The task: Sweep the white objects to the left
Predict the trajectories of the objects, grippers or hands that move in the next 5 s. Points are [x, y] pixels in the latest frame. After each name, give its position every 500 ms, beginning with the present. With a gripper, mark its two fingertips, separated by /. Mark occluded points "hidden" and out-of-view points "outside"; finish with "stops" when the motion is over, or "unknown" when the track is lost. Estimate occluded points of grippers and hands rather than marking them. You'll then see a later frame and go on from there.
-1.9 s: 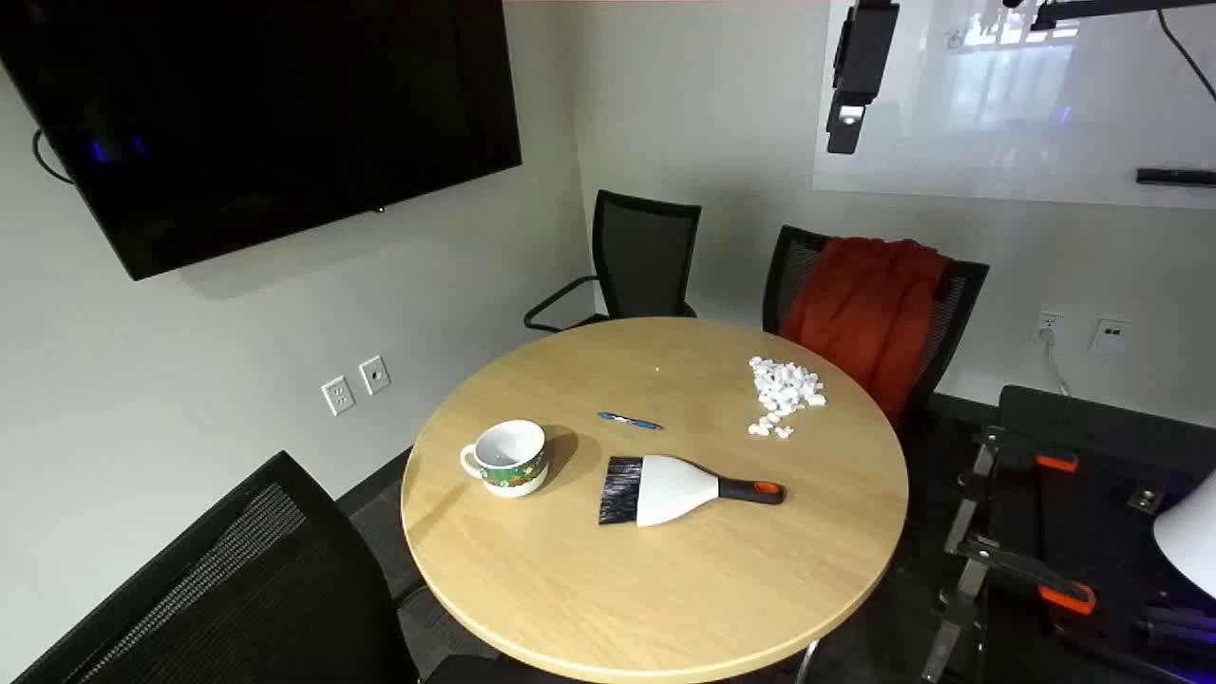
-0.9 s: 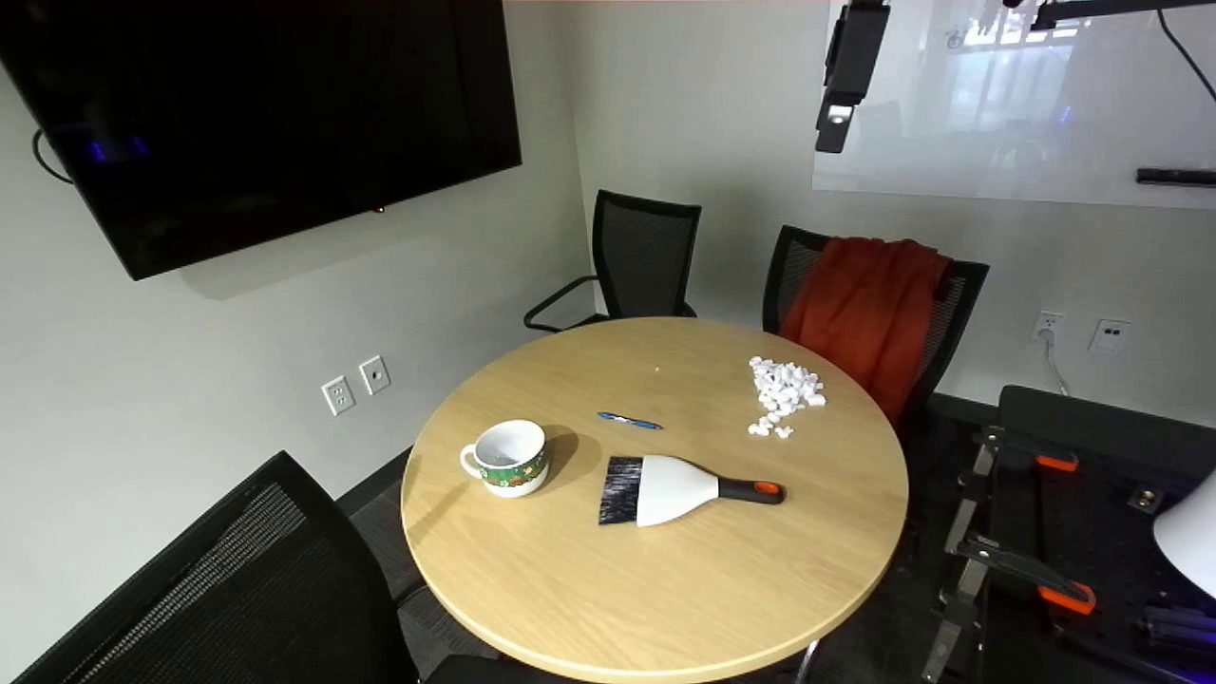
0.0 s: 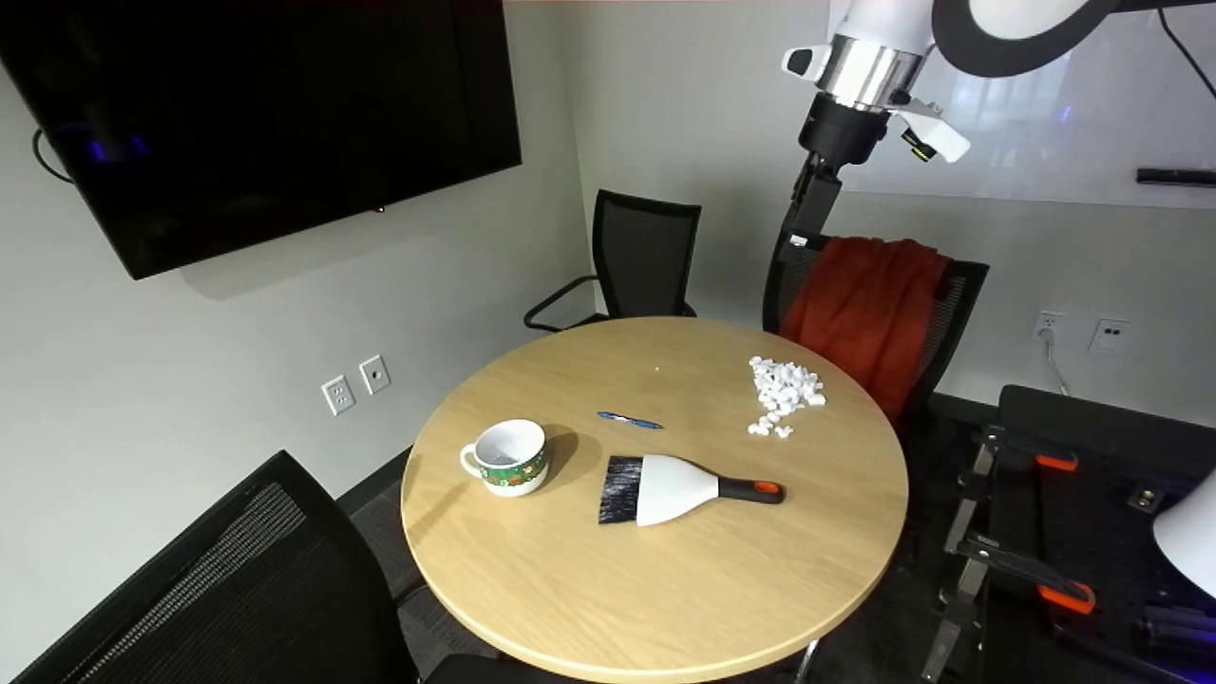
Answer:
gripper: [786, 230]/[785, 259] [780, 239]/[783, 272] [770, 320]/[784, 359] [775, 350]/[786, 389] [770, 342]/[781, 382] [759, 351]/[774, 394] [749, 383]/[761, 424] [749, 435]/[760, 476] [738, 442]/[750, 484] [716, 448]/[727, 492] [723, 449]/[735, 496]

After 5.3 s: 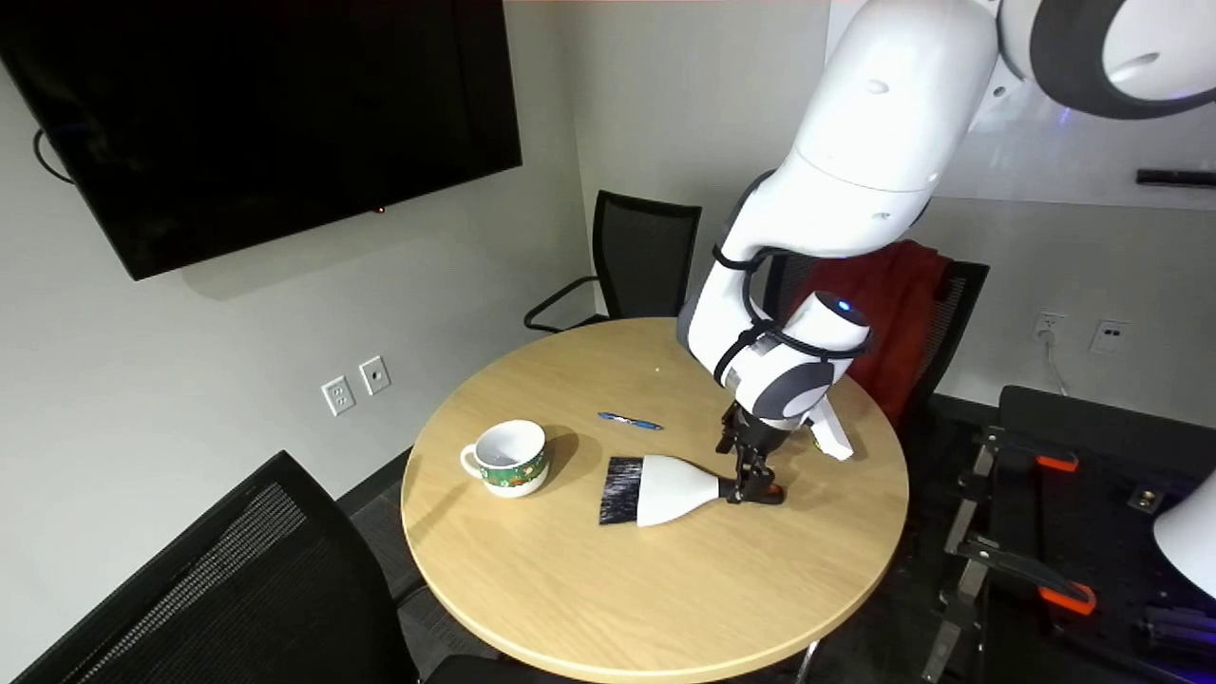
white hand brush with black handle: [680, 490] [680, 490] [680, 490] [680, 490] [680, 490] [678, 488] [693, 457] [709, 424] [716, 412] [729, 373] [750, 346]
gripper: [723, 453]/[735, 499] [726, 462]/[742, 508] [725, 468]/[738, 512] [735, 480]/[740, 523] [739, 480]/[740, 515] [733, 489]/[733, 505] [746, 478]/[745, 495] [766, 432]/[762, 448] [774, 417]/[769, 433] [778, 393]/[767, 403] [797, 362]/[781, 363]

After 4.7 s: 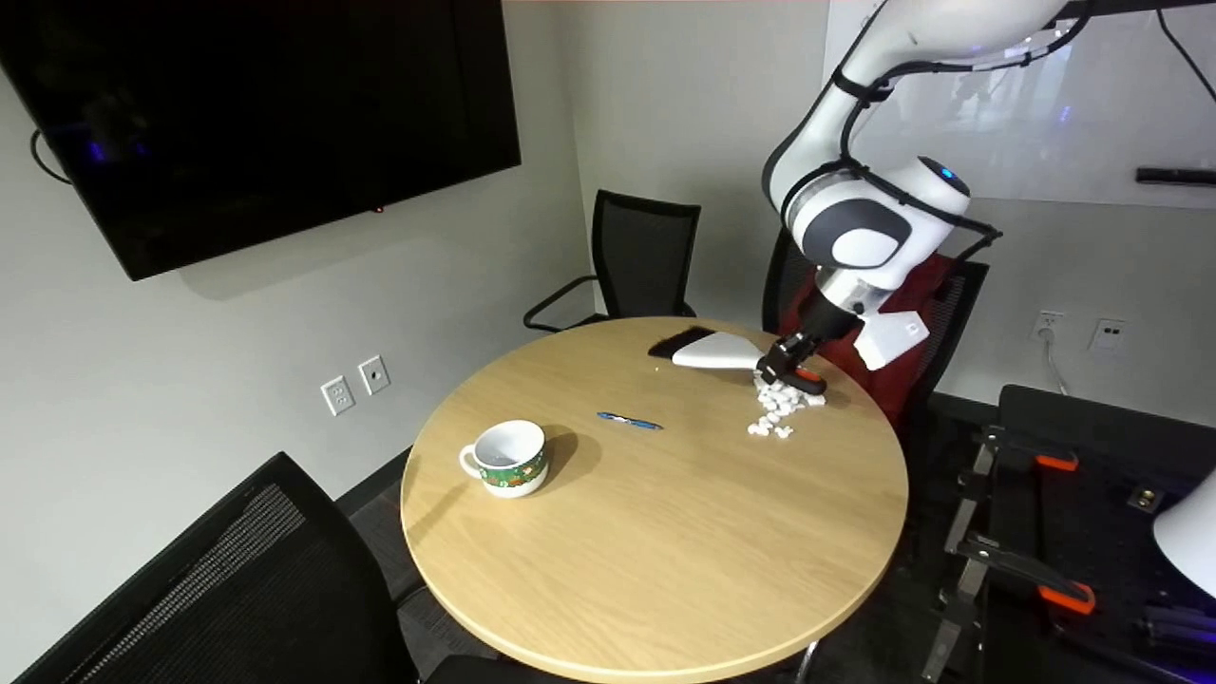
white hand brush with black handle: [733, 357] [759, 342] [794, 348] [812, 333] [829, 318] [844, 298] [844, 291] [844, 291] [846, 288] [852, 272] [833, 274]
gripper: [784, 374]/[771, 382] [807, 363]/[789, 363] [841, 368]/[822, 367] [860, 384]/[840, 382] [882, 366]/[861, 362] [879, 303]/[857, 299] [879, 298]/[857, 294] [879, 298]/[857, 294] [880, 296]/[859, 292] [896, 274]/[874, 273] [869, 267]/[849, 266]

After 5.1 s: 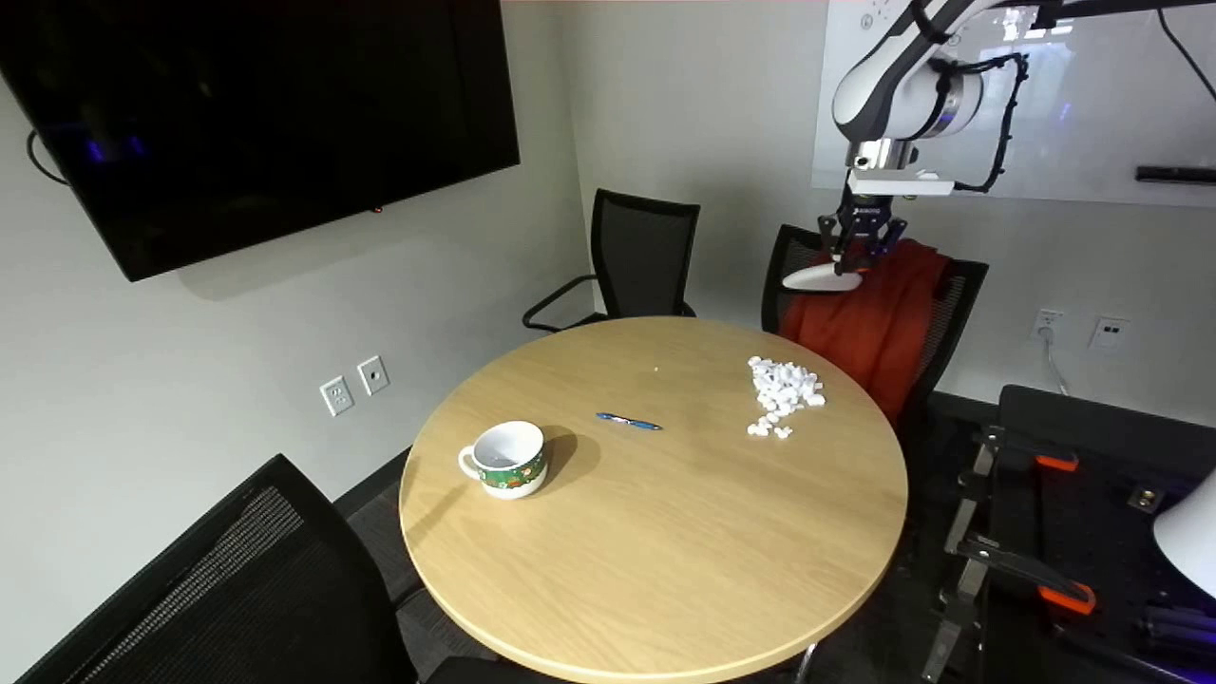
white hand brush with black handle: [827, 276] [811, 291] [801, 297] [780, 305] [767, 325] [766, 337] [770, 344] [771, 356] [766, 378] [755, 412] [748, 434]
pile of small white foam pieces: [783, 391] [783, 391] [783, 391] [783, 391] [783, 391] [783, 391] [783, 392] [783, 398] [782, 408] [778, 425] [775, 439]
gripper: [859, 275]/[839, 274] [843, 288]/[824, 288] [833, 292]/[814, 292] [811, 300]/[793, 301] [796, 318]/[779, 318] [795, 327]/[778, 328] [799, 333]/[781, 335] [800, 342]/[781, 343] [792, 369]/[772, 370] [786, 415]/[765, 419] [787, 438]/[765, 444]

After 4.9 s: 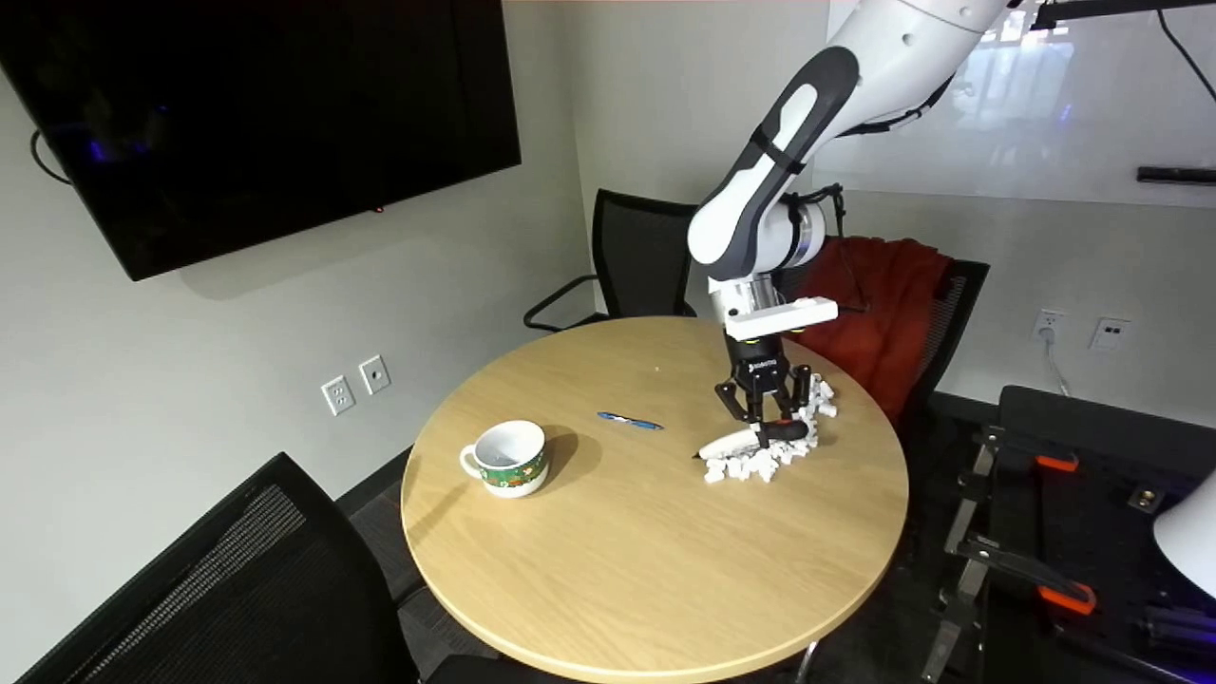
white hand brush with black handle: [747, 441] [759, 385] [806, 326] [826, 296] [824, 310] [820, 330] [815, 344] [816, 352] [818, 361] [813, 372] [798, 390]
gripper: [787, 440]/[765, 446] [798, 388]/[776, 391] [840, 321]/[817, 319] [858, 291]/[836, 287] [845, 307]/[824, 302] [840, 329]/[819, 325] [836, 336]/[815, 333] [838, 344]/[817, 340] [841, 350]/[820, 347] [837, 357]/[815, 355] [823, 371]/[800, 369]

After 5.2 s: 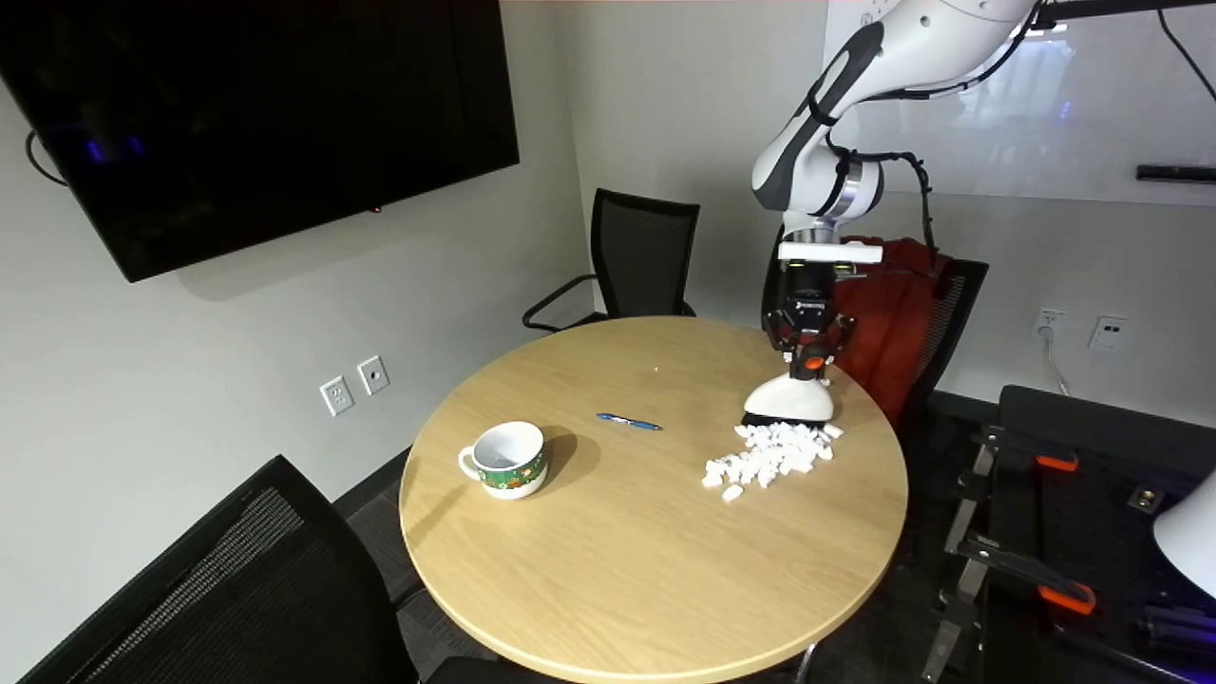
white hand brush with black handle: [792, 397] [786, 425] [781, 452] [781, 462] [792, 431] [815, 393] [838, 388] [842, 396] [843, 405] [840, 414] [830, 436]
pile of small white foam pieces: [771, 454] [770, 472] [768, 497] [769, 515] stops
gripper: [818, 380]/[794, 378] [815, 410]/[790, 408] [819, 436]/[793, 436] [820, 451]/[793, 451] [833, 413]/[807, 412] [854, 374]/[829, 369] [874, 378]/[849, 372] [875, 383]/[849, 378] [873, 393]/[847, 387] [867, 402]/[841, 396] [868, 420]/[841, 415]

